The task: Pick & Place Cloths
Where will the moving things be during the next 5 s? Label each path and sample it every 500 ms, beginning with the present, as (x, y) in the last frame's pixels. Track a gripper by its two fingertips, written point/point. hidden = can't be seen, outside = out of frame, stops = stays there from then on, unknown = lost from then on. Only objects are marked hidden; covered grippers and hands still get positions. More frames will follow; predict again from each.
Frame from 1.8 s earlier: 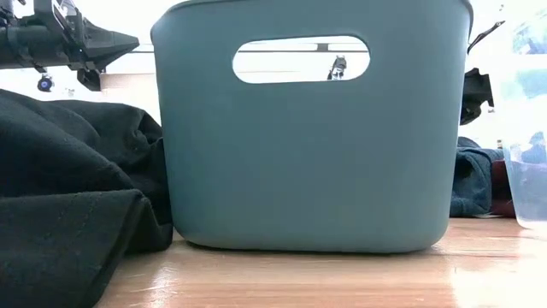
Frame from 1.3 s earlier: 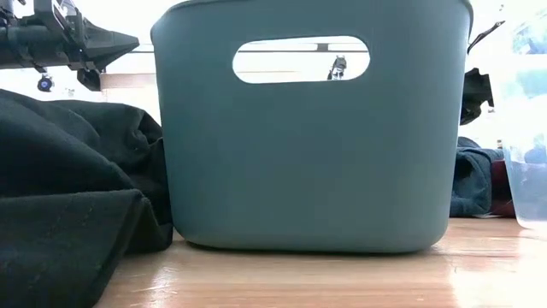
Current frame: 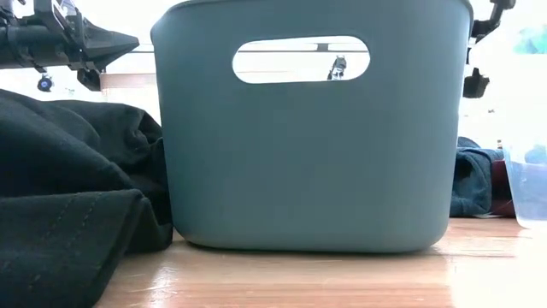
blue denim cloth: (462, 178) (462, 178) (462, 178) (462, 178) (462, 178) (427, 141) (393, 103) hidden hidden hidden hidden
right gripper: (402, 77)/(410, 80) (409, 77)/(434, 79) (416, 107)/(451, 108) (420, 142)/(451, 145) (423, 167)/(447, 164) (406, 112)/(421, 112) (388, 58)/(395, 60) outside outside outside outside

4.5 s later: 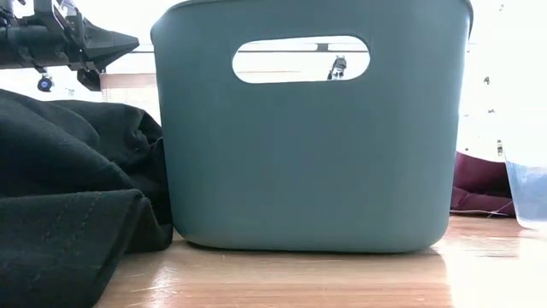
right gripper: outside outside (421, 37)/(430, 39) (415, 47)/(426, 50) (406, 81)/(423, 84) (401, 84)/(420, 87) (397, 103)/(419, 106) (397, 132)/(419, 135) (393, 135)/(410, 138) (381, 98)/(388, 101) (402, 21)/(409, 24)

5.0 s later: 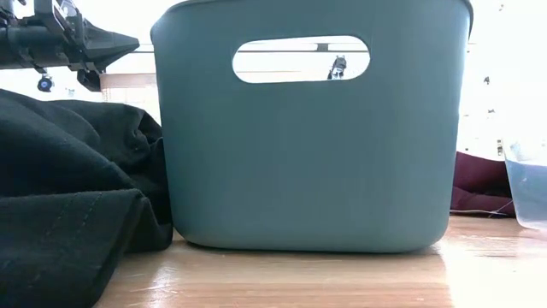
blue denim cloth: hidden (448, 85) (494, 9) (512, 8) (508, 15) (494, 53) (509, 50) (525, 63) (531, 30) (540, 7) hidden

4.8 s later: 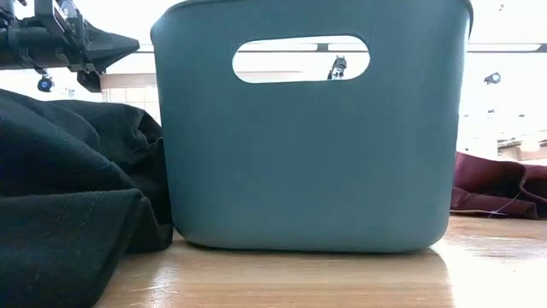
blue denim cloth: hidden hidden (521, 58) hidden hidden hidden hidden hidden (515, 17) stops
clear plastic bin: hidden hidden (540, 68) hidden hidden hidden hidden hidden (542, 79) (541, 83) (540, 86)

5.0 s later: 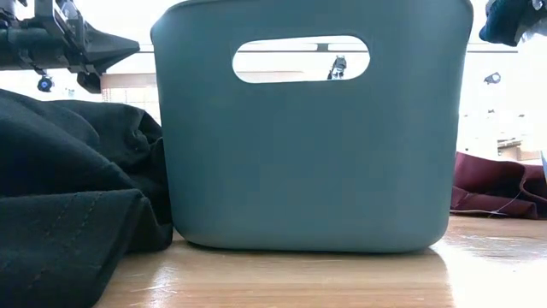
blue denim cloth: (513, 21) (540, 11) (525, 12) (521, 14) (518, 15) (518, 15) (519, 15) hidden hidden hidden hidden
clear plastic bin: (540, 86) hidden hidden hidden (544, 38) (544, 38) (542, 37) (540, 36) (540, 36) (540, 41) (538, 53)
right gripper: outside (545, 44)/(545, 21) (537, 19)/(540, 9) outside outside outside (504, 5)/(511, 2) outside outside outside outside

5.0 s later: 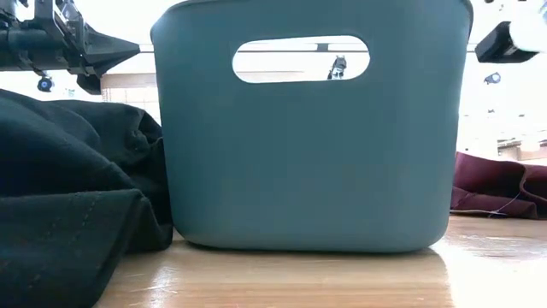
blue denim cloth: hidden hidden (529, 108) (521, 121) stops
clear plastic bin: (538, 53) (533, 93) (525, 117) (518, 118) stops
maroon cloth: (494, 187) (494, 187) (494, 187) (494, 187) (494, 187) (494, 187) (494, 187) (494, 187) (494, 187) (492, 184) (477, 174)
right gripper: outside outside (521, 44)/(536, 39) (493, 52)/(518, 47) (442, 81)/(476, 75) (427, 138)/(465, 134) (426, 162)/(466, 156) (427, 164)/(468, 158) (429, 169)/(469, 164) (437, 179)/(463, 177) (445, 153)/(453, 153)

